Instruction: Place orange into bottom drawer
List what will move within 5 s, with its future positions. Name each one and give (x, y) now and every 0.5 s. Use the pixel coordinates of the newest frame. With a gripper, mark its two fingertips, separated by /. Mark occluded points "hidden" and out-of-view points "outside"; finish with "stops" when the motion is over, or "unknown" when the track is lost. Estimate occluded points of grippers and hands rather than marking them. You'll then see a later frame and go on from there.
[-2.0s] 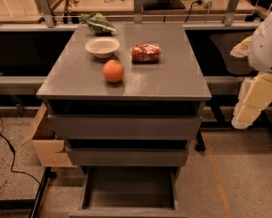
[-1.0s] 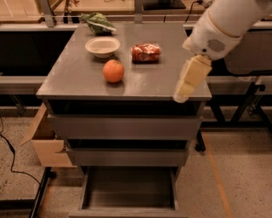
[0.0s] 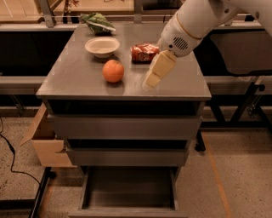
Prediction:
orange: (113, 71) (113, 71) (113, 71) (113, 71) (113, 71) (113, 72) (110, 75) (110, 79) (110, 83) (111, 98) (111, 113)
robot gripper: (147, 88)/(158, 45) (129, 91)/(145, 51) (116, 90)/(133, 53) (107, 88)/(125, 55) (102, 86)/(119, 56) (100, 85)/(114, 60) (101, 84)/(110, 67) (102, 90)/(110, 70) (102, 95)/(110, 74) (102, 110)/(110, 89) (101, 125)/(110, 104)

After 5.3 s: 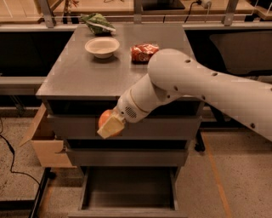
orange: (111, 123) (113, 150) (117, 176) (117, 175) (119, 178) (125, 183) (125, 184) (125, 189) (125, 189) (126, 192) (126, 192)
robot gripper: (101, 135)/(110, 114) (102, 162)/(112, 141) (107, 189)/(116, 169) (107, 187)/(116, 168) (110, 189)/(119, 171) (116, 192)/(124, 176) (116, 193)/(123, 178) (116, 198)/(123, 183) (116, 198)/(124, 183) (118, 201)/(125, 185) (118, 201)/(125, 185)

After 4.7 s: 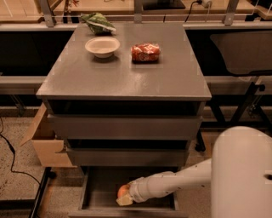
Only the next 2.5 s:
orange: (126, 193) (125, 192) (124, 189) (120, 186) (119, 184) (119, 184)
robot gripper: (118, 202)/(125, 186) (118, 201)/(125, 184) (117, 198)/(123, 181) (114, 194)/(120, 178) (113, 191)/(119, 176) (113, 191)/(119, 176)

